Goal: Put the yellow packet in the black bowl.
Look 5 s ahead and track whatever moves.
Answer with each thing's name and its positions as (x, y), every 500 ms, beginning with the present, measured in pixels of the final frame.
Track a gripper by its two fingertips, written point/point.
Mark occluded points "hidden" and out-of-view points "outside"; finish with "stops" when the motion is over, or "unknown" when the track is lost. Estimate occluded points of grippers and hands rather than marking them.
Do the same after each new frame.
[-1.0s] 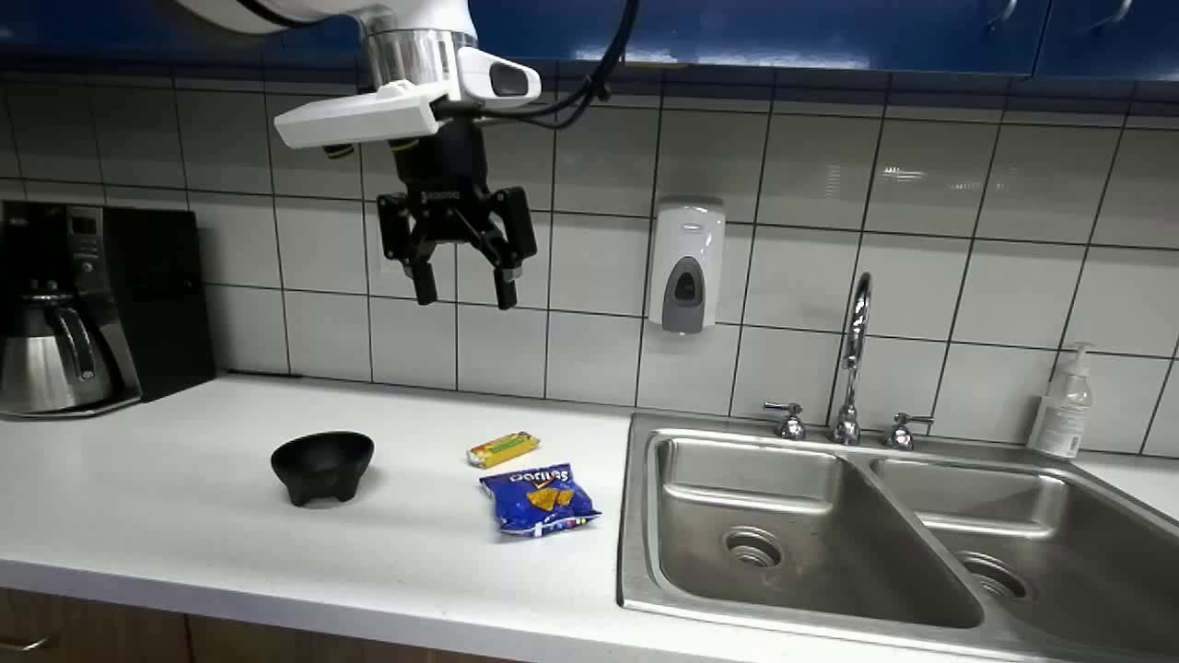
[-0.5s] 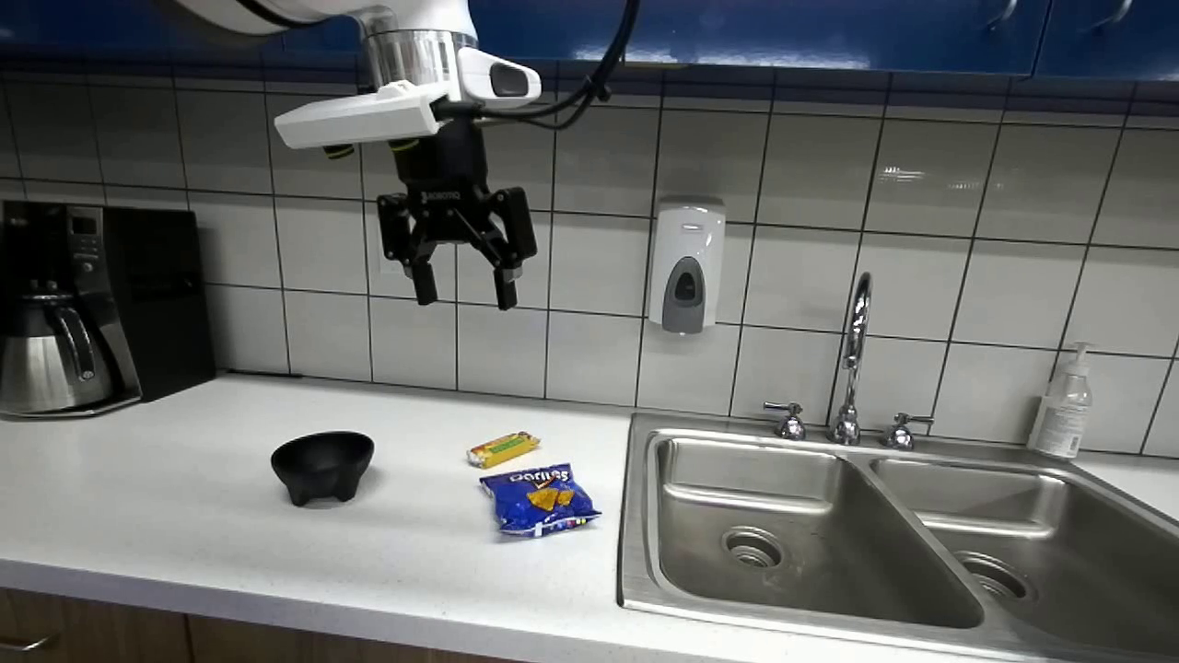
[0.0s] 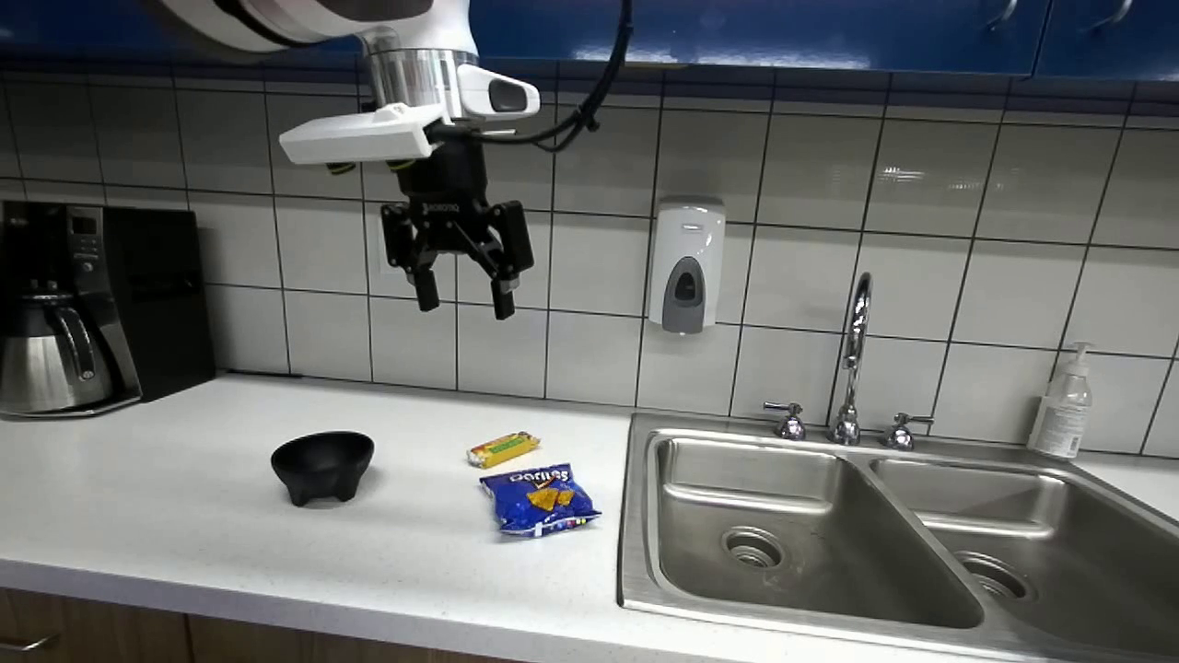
gripper: (505, 315)/(432, 310) (495, 332)/(435, 323) (495, 355)/(442, 343) (506, 366)/(457, 354) (509, 376)/(463, 365) (516, 393)/(474, 382) (520, 413)/(479, 402) (520, 437)/(480, 426) (516, 444)/(476, 434) (512, 453)/(478, 442) (502, 456)/(485, 449)

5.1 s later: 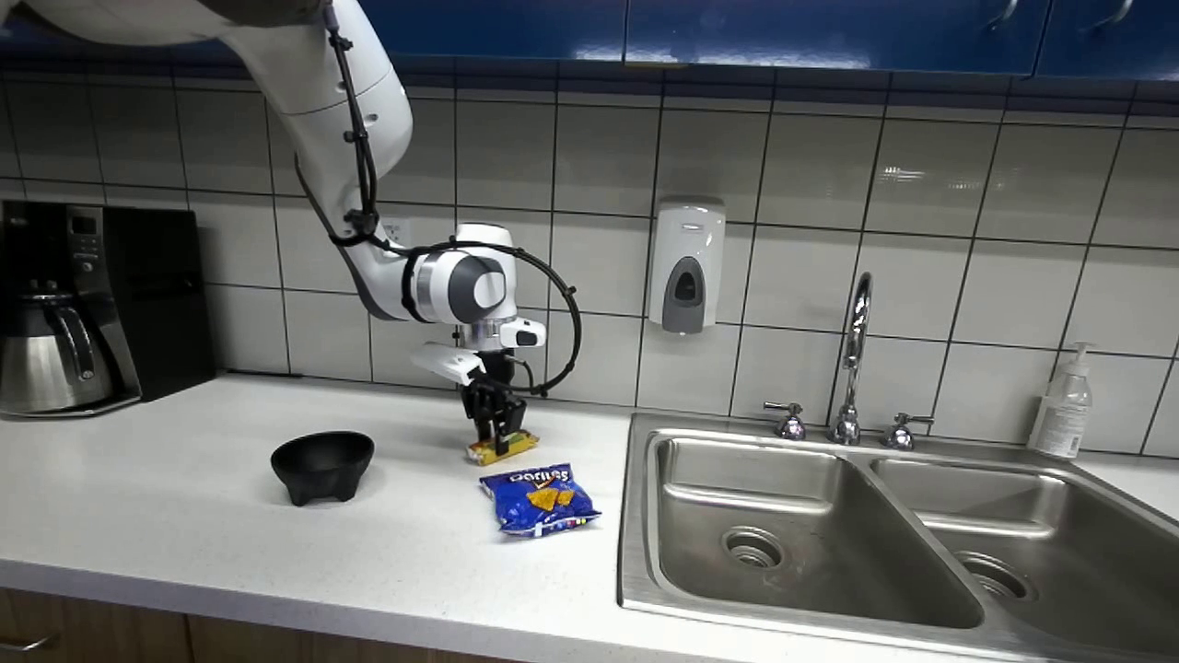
yellow packet: (503, 448) (504, 434) (494, 403) (467, 383) (435, 370) (402, 359) (378, 359) (358, 369) (342, 391) (333, 414) (328, 435)
gripper: (502, 455)/(486, 448) (503, 442)/(487, 435) (495, 410)/(478, 404) (469, 389)/(450, 384) (434, 370)/(413, 368) (407, 362)/(384, 361) (383, 363)/(360, 362) (361, 371)/(337, 370) (346, 395)/(320, 394) (339, 417)/(313, 417) (334, 437)/(307, 437)

